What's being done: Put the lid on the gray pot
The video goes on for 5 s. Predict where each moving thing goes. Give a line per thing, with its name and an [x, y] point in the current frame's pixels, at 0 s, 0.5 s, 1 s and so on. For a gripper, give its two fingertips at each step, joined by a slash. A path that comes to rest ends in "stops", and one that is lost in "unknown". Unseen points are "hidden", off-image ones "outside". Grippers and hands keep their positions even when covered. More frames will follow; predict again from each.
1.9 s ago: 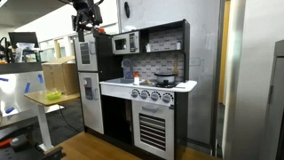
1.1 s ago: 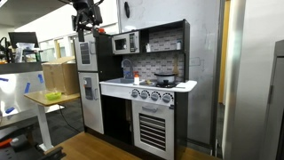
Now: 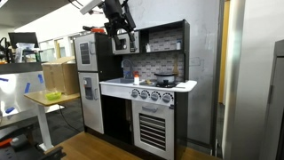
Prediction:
gripper: [134, 41]/[120, 45] [141, 62]/[128, 62] [143, 63]/[129, 62] [151, 62]/[136, 61] [161, 68]/[146, 67] [167, 75]/[152, 74] [172, 77]/[157, 76] [176, 78]/[161, 77] [173, 81]/[159, 80] [171, 82]/[161, 80] [168, 81]/[163, 80]

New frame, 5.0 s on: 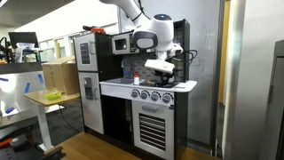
black pot lid: [166, 84] [165, 83] [167, 73] [168, 71] [168, 71] [169, 71] [169, 67] [169, 66] [163, 68] [163, 72] [165, 72]
gripper: [168, 81]/[163, 80] [168, 80]/[163, 79] [171, 69]/[166, 68] [171, 67]/[166, 67] [171, 67]/[166, 67] [172, 68]/[167, 67] [172, 63]/[167, 63] [171, 63]/[166, 63] [165, 65]/[161, 64] [166, 68]/[162, 68] [171, 68]/[162, 68]

